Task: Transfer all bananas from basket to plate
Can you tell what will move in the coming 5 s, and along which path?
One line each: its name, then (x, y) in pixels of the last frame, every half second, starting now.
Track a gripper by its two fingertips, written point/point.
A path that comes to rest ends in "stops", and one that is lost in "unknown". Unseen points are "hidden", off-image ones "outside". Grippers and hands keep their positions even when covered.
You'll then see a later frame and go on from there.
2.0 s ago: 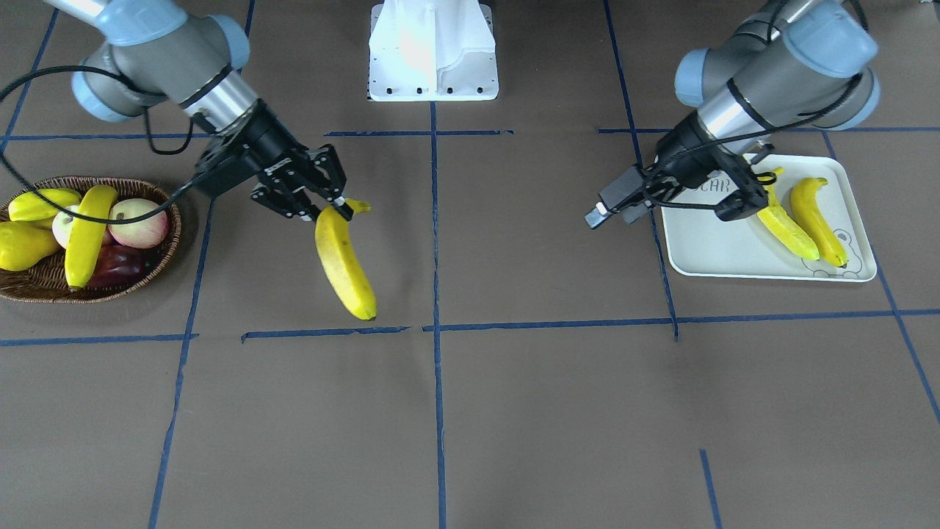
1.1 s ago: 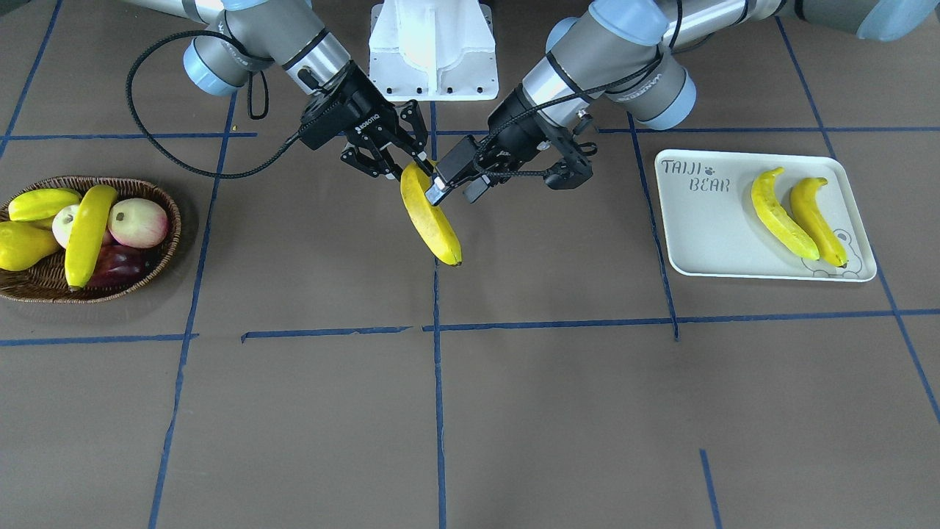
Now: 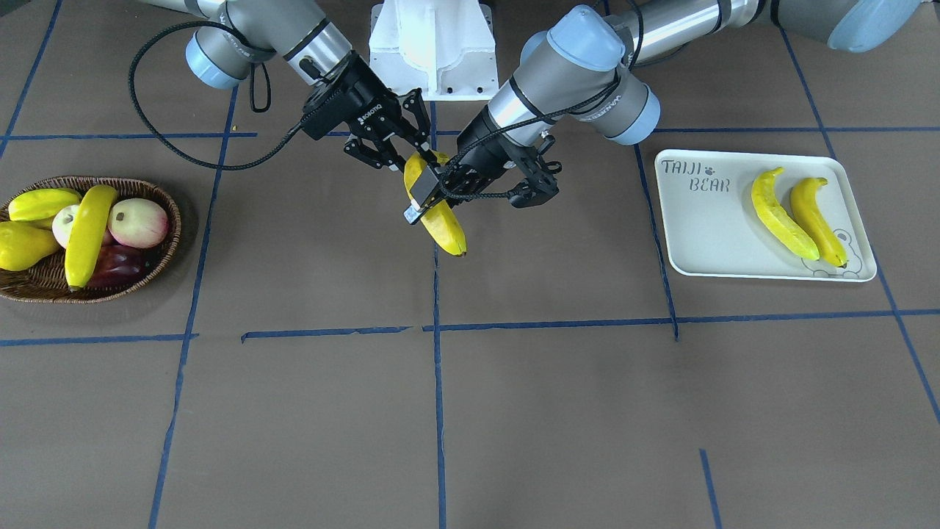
long yellow banana: (433, 204) (436, 205) (479, 211) (605, 227) (667, 216) (723, 203) (753, 199) (746, 206) (738, 214) stops
robot's left gripper: (430, 216)/(412, 218) (431, 221)/(418, 223) (471, 233)/(459, 235) (597, 246)/(585, 249) (708, 214)/(696, 215) (749, 208)/(736, 210) (769, 217)/(743, 219) (776, 214)/(734, 217) (774, 215)/(733, 217) stops
robot's right gripper: (435, 163)/(416, 175) (446, 143)/(412, 165) (444, 125)/(401, 156) (405, 138)/(361, 167) (299, 173)/(252, 193) (219, 187)/(170, 205) (184, 188)/(134, 207) (158, 188)/(106, 204) (101, 187)/(44, 200) (110, 197)/(50, 208) (120, 198)/(60, 209)

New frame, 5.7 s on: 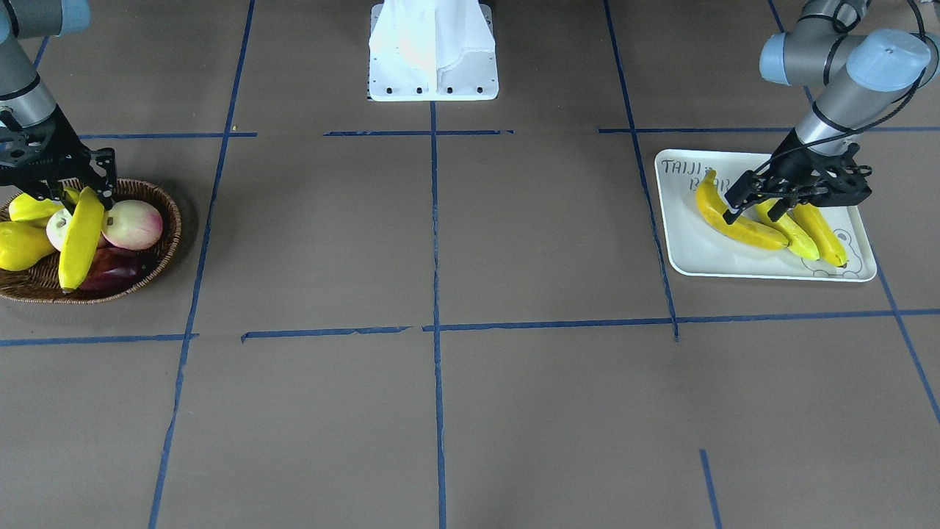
yellow banana with hooked stem: (81, 237) (64, 236) (92, 233) (213, 226) (289, 215) (339, 203) (390, 190) (412, 185) (412, 184) (413, 184) (445, 193)
robot's left gripper: (768, 220)/(727, 222) (766, 223)/(724, 224) (760, 226)/(719, 227) (724, 235)/(688, 239) (608, 218)/(578, 215) (506, 198)/(473, 193) (469, 205)/(433, 200) (444, 205)/(407, 199) (426, 206)/(391, 201) (412, 207)/(397, 205) (413, 209)/(398, 207)
robot's right gripper: (109, 208)/(79, 213) (92, 207)/(63, 212) (111, 189)/(83, 195) (228, 188)/(209, 198) (351, 171)/(338, 185) (404, 155)/(392, 171) (418, 147)/(405, 164) (430, 143)/(417, 160) (433, 141)/(420, 158) (432, 141)/(419, 158) (434, 127)/(409, 162)

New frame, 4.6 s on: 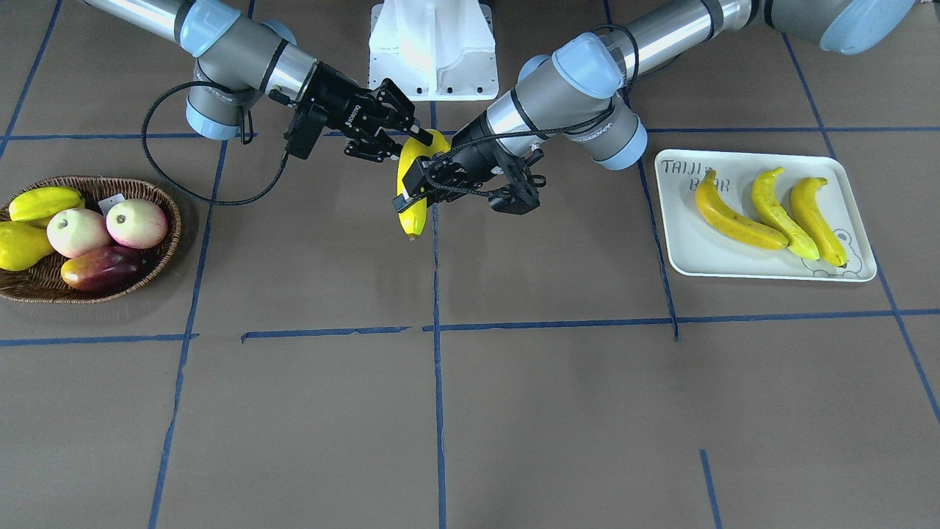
yellow banana with hooked stem: (413, 184) (454, 196) (495, 208) (548, 215) (646, 202) (745, 190) (748, 194) (749, 199) (746, 198) (738, 189) (730, 181)
robot's left gripper: (412, 207)/(397, 205) (414, 210)/(399, 208) (446, 224)/(432, 223) (563, 251)/(552, 253) (670, 231)/(659, 230) (745, 216)/(732, 214) (760, 220)/(745, 219) (753, 225)/(738, 225) (757, 227)/(730, 227) (764, 224)/(725, 223) (754, 223)/(714, 224)
robot's right gripper: (432, 141)/(419, 158) (433, 125)/(407, 162) (419, 132)/(392, 170) (352, 177)/(320, 210) (220, 225)/(179, 248) (146, 255)/(94, 274) (134, 257)/(81, 277) (135, 258)/(82, 277) (136, 258)/(83, 277) (132, 258)/(79, 277) (91, 265)/(33, 283)

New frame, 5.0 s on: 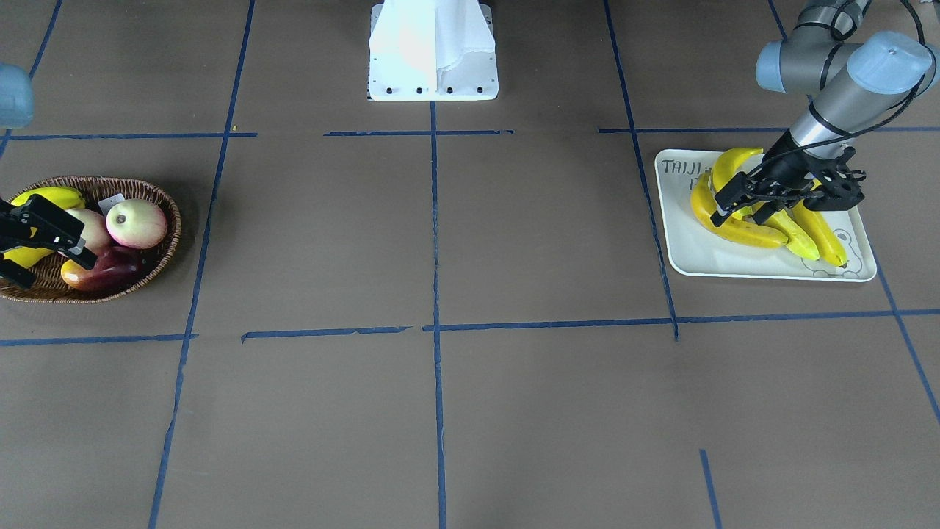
robot's left gripper: (753, 223)/(714, 224) (778, 226)/(734, 229) (894, 218)/(838, 218) outside outside stops
robot's right gripper: (87, 265)/(29, 284) outside outside outside outside outside outside outside stops

